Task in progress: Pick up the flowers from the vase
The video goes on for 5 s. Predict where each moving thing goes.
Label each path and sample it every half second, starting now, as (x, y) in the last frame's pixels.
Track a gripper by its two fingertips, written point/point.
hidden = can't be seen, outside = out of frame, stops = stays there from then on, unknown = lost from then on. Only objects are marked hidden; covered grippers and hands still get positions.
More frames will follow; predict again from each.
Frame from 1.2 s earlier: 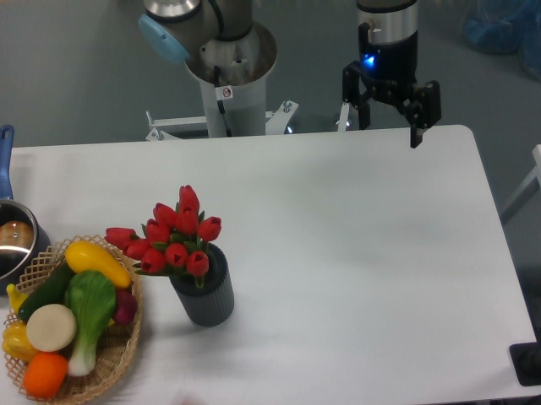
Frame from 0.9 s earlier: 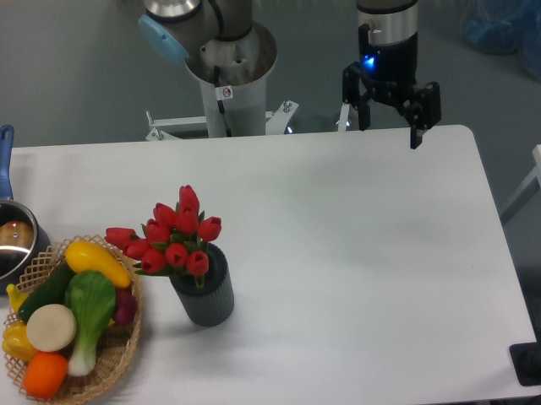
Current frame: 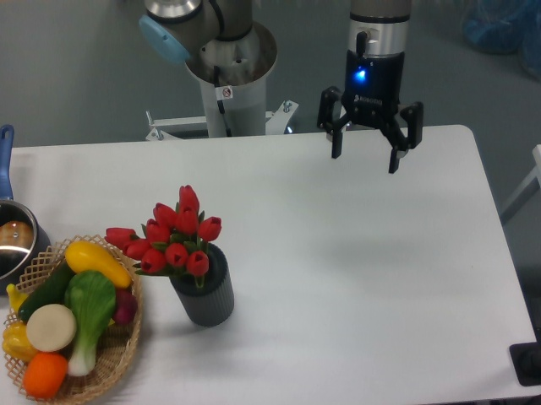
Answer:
gripper: (389, 171)/(337, 157) (362, 197)/(306, 181) (317, 223)/(266, 200) (291, 230)/(245, 201) (259, 229)/(218, 196) (256, 242)/(217, 207) (245, 248)/(210, 213) (230, 266)/(199, 228) (216, 269)/(187, 230) (213, 273)/(184, 233) (203, 280)/(176, 239)

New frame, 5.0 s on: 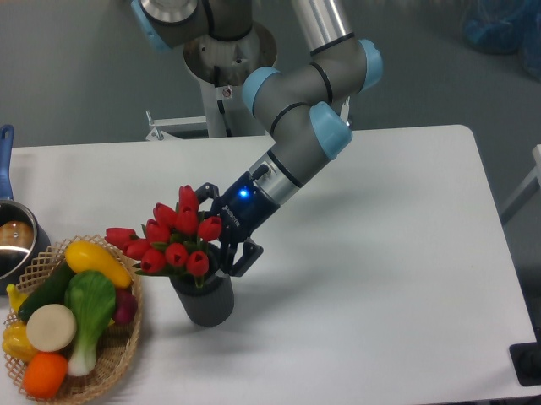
red tulip bouquet: (174, 241) (174, 241) (172, 243) (171, 245) (172, 243) (173, 240) (172, 230) (168, 219) (165, 204) (164, 188) (186, 172)
gripper: (203, 280)/(176, 239) (198, 279)/(172, 239) (190, 274)/(175, 252) (189, 272)/(177, 254) (189, 270)/(179, 256) (189, 267)/(180, 253) (188, 257)/(177, 244) (180, 246)/(169, 231) (172, 231)/(160, 216) (175, 220)/(161, 204) (179, 204)/(163, 188)

